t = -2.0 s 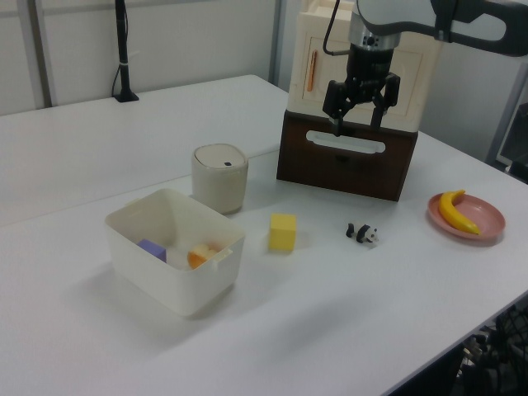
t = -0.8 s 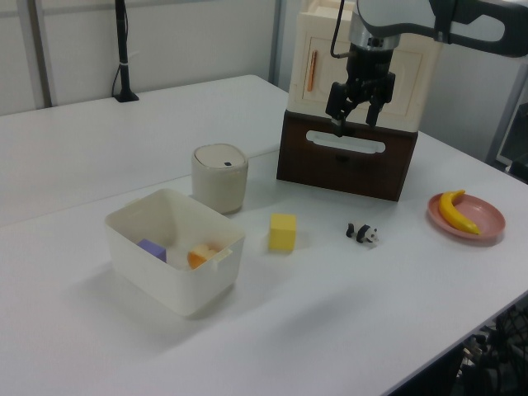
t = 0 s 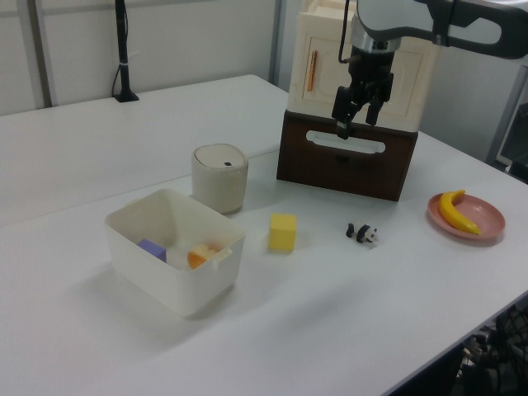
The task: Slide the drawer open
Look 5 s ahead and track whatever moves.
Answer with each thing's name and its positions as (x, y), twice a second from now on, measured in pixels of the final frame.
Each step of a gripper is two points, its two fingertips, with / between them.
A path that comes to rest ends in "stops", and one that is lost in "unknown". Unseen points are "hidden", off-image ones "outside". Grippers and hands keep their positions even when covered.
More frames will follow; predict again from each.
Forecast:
gripper: (369, 125)/(339, 136) (369, 125)/(339, 136) (369, 125)/(339, 136) (369, 124)/(345, 139) (378, 128)/(361, 145) (377, 129)/(360, 145) (372, 132)/(356, 148) (362, 132)/(345, 149) (346, 136)/(330, 154) (347, 139)/(333, 160) (349, 139)/(338, 161)

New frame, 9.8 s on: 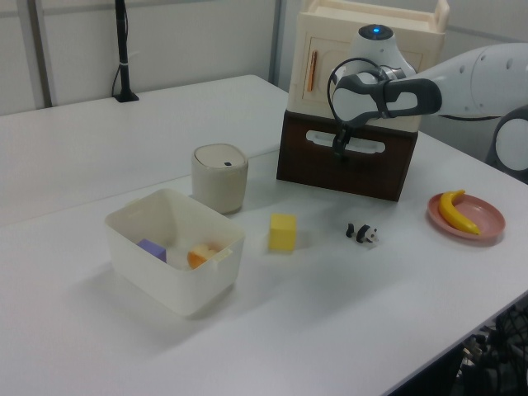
brown drawer with white handle: (351, 130) (351, 130) (351, 130) (351, 130) (351, 130) (350, 131) (350, 133) (348, 138) (344, 145) (342, 150) (340, 154)
gripper: (344, 144)/(337, 156) (343, 140)/(336, 152) (342, 143)/(338, 149) (341, 144)/(339, 147) (341, 144)/(339, 147) (341, 145)/(339, 148) (339, 147)/(338, 150) (337, 153)/(335, 156) (331, 163)/(330, 166) (326, 169)/(326, 171) (323, 176)/(323, 178)

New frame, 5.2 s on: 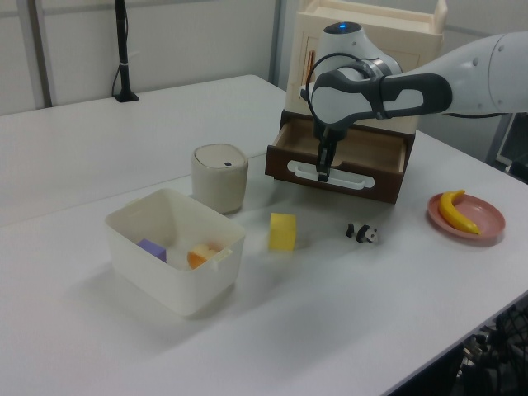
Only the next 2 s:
gripper: (324, 177)/(323, 180) (324, 179)/(323, 182) (324, 177)/(322, 184) (321, 177)/(309, 190) (351, 164)/(318, 179)

